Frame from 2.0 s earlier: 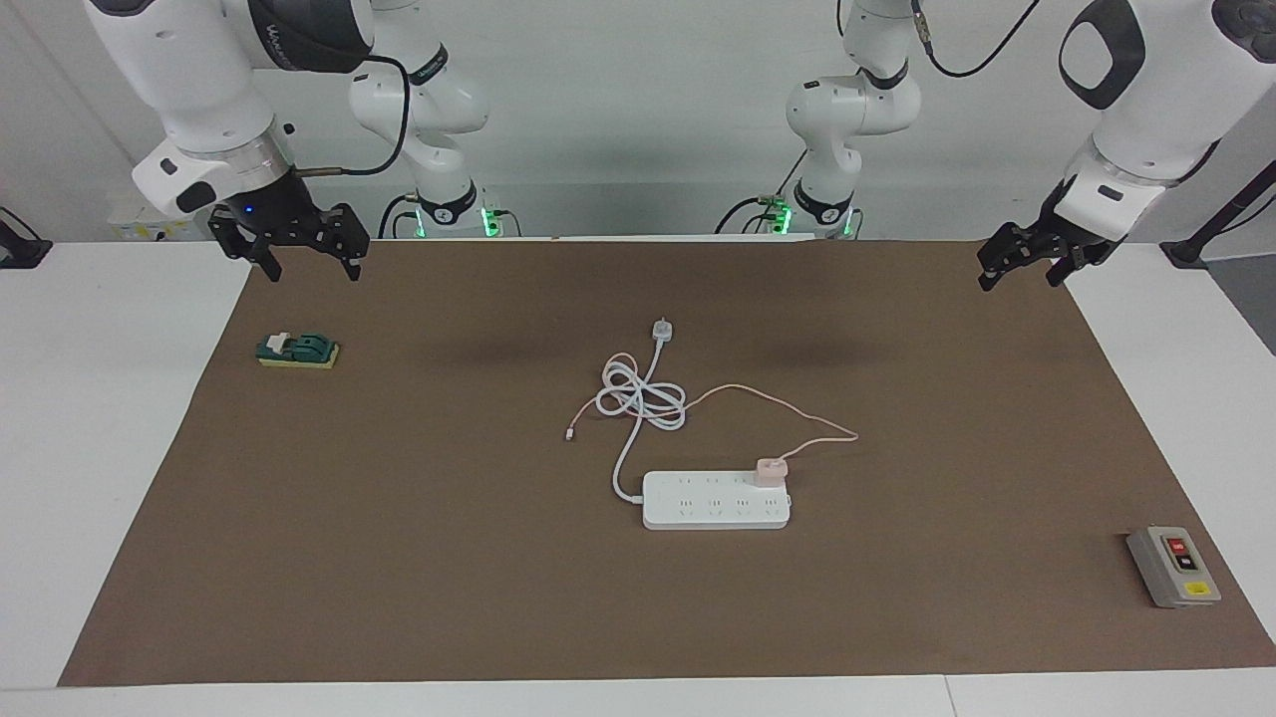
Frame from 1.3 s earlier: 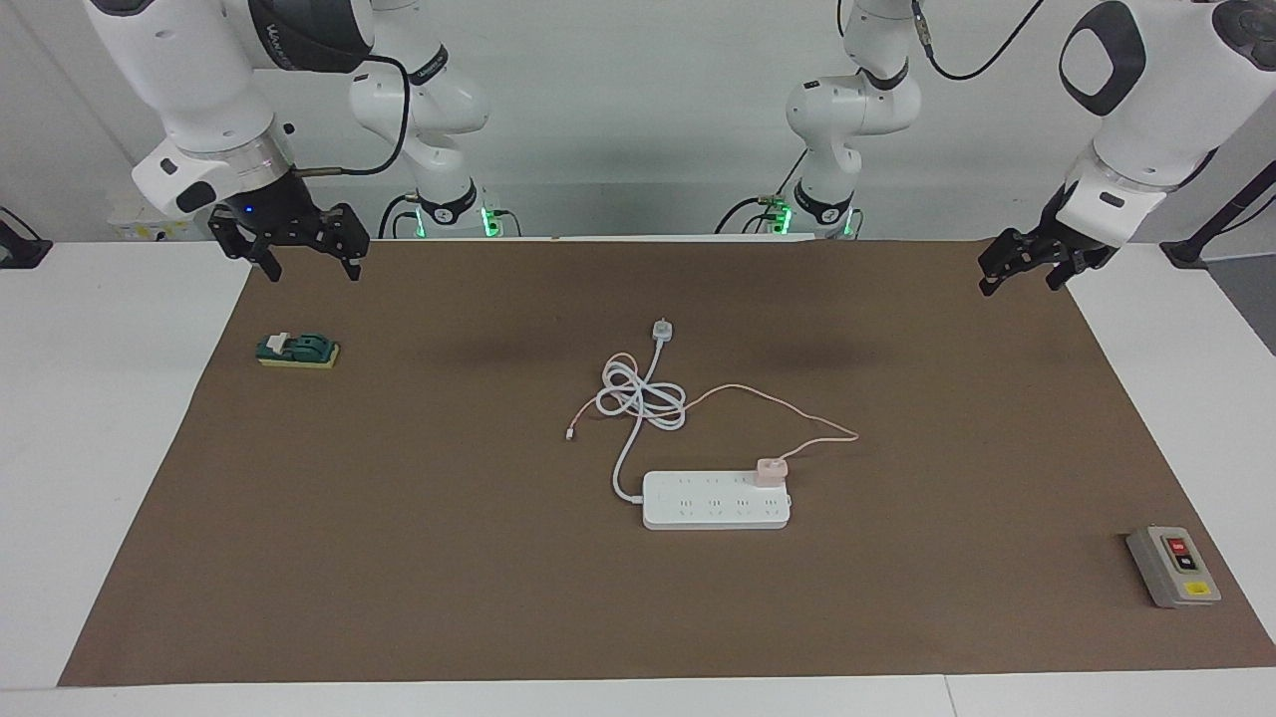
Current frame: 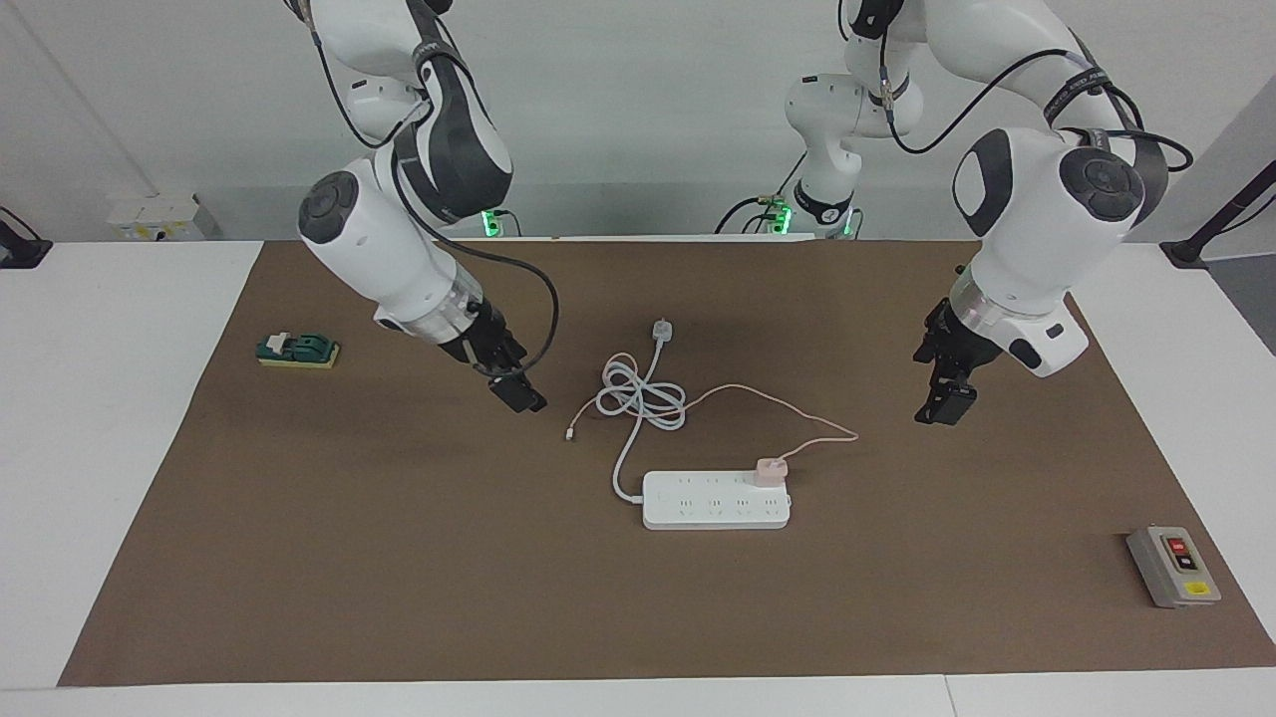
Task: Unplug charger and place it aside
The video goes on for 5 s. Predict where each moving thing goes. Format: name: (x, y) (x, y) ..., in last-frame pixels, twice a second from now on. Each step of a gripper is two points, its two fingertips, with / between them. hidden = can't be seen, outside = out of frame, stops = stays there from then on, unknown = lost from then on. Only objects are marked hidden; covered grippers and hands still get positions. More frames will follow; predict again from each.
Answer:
robot's left gripper: (927, 415)/(925, 360) (916, 446)/(902, 390) (833, 474)/(821, 418) (793, 489)/(782, 435) (780, 495)/(770, 441) (778, 499)/(769, 445) (774, 486)/(771, 468) (774, 485)/(771, 469) (774, 485)/(771, 469) (775, 484)/(772, 468) (789, 466)/(786, 449)
robot's right gripper: (522, 359)/(540, 405) (603, 405)/(608, 461) (645, 451)/(648, 510) (661, 466)/(669, 522) (669, 463)/(680, 518) (676, 467)/(688, 519) stops

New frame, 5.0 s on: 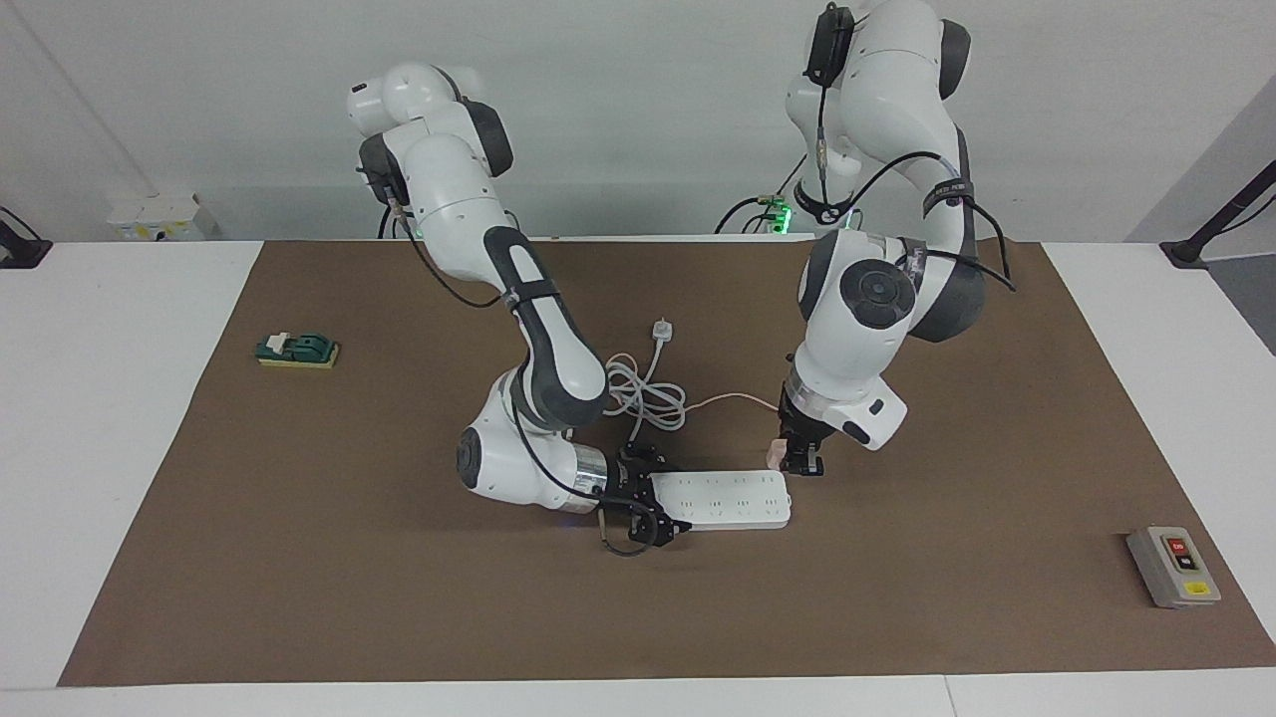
pink charger with cable: (784, 454) (804, 444) (839, 436) (915, 417) (973, 420) (987, 417) (1002, 440) stops
robot's left gripper: (790, 466)/(786, 449) (788, 461)/(789, 444) (853, 449)/(860, 435) (940, 417)/(952, 408) (959, 421)/(973, 417) (975, 417)/(1001, 410) (991, 405)/(1034, 395) (1010, 375)/(1053, 364) (1020, 327)/(1063, 312) (1016, 274)/(1061, 258) (1014, 272)/(1061, 257)
robot's right gripper: (675, 474)/(686, 524) (676, 475)/(686, 525) (686, 475)/(698, 526) (666, 473)/(676, 526) (574, 446)/(583, 502) (453, 390)/(477, 436) (359, 373)/(406, 395) (257, 354)/(329, 352) (219, 279)/(296, 276) (241, 264)/(316, 260) (242, 263)/(316, 261)

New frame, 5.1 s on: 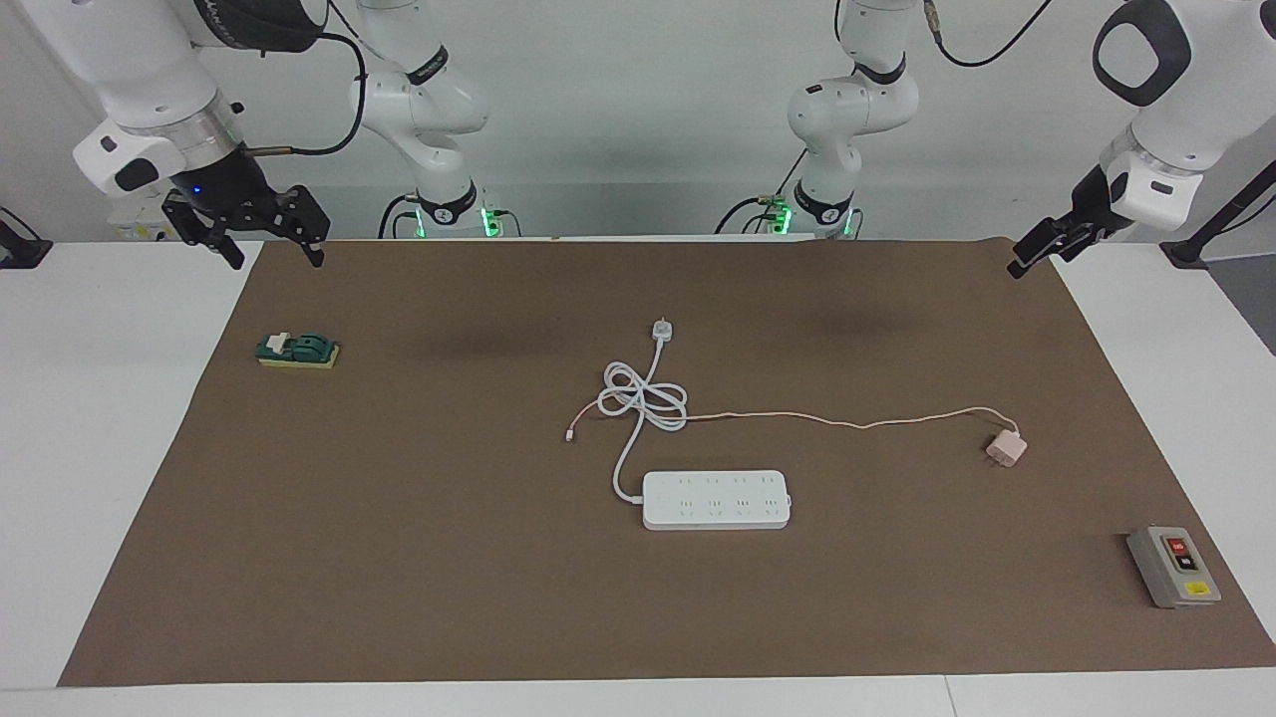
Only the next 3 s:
robot's left gripper: (1018, 271)/(1064, 256) (1020, 270)/(1067, 255) (1030, 274)/(1078, 259) (1010, 279)/(1064, 268) (981, 279)/(1040, 273) (969, 280)/(1030, 276) (968, 280)/(1030, 277)

